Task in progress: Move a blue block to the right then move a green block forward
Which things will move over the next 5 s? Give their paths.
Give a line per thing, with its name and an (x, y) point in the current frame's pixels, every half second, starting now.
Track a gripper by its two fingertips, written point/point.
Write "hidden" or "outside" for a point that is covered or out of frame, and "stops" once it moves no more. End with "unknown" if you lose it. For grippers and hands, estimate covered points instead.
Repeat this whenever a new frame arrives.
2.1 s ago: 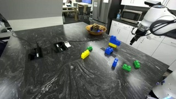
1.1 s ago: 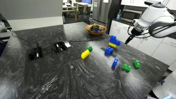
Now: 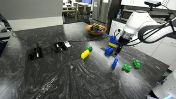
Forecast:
gripper: (117, 49)/(116, 54) (118, 52)/(115, 57) (119, 54)/(114, 58) (119, 55)/(114, 58) (123, 61)/(114, 62) (123, 61)/(114, 61) (123, 62)/(113, 60) (121, 63)/(112, 59) (119, 64)/(112, 61) (116, 63)/(113, 62) (118, 61)/(114, 59)

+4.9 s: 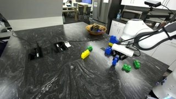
narrow blue block: (115, 61) (122, 56) (128, 53) (128, 54) (126, 57) (124, 58) stops
gripper: (117, 61)/(113, 60) (125, 56)/(121, 55) (129, 53)/(126, 52) (130, 55)/(127, 53) (126, 58)/(124, 56) (125, 58)/(122, 54) (129, 57)/(123, 51) (129, 62)/(120, 56) (132, 63)/(121, 60) (132, 61)/(122, 61) (132, 61)/(122, 61)

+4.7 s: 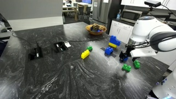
green two-stud block: (127, 68) (127, 68) (127, 68) (127, 68) (127, 68) (127, 68) (127, 68) (127, 68) (127, 68) (126, 65) (124, 61)
gripper: (132, 61)/(122, 61) (132, 61)/(122, 62) (131, 60)/(124, 64) (129, 59)/(125, 64) (129, 59)/(126, 65) (128, 61)/(126, 67) (129, 64)/(126, 70) (127, 63)/(124, 68) (124, 65)/(123, 67) (123, 63)/(121, 65) (123, 56)/(122, 58)

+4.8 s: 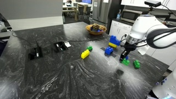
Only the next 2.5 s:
green two-stud block: (125, 62) (121, 60) (118, 58) (114, 57) (111, 59) (109, 61)
gripper: (123, 59)/(121, 60) (123, 54)/(120, 55) (117, 53)/(114, 53) (115, 56)/(111, 56) (111, 58)/(108, 57) (111, 60)/(105, 57)

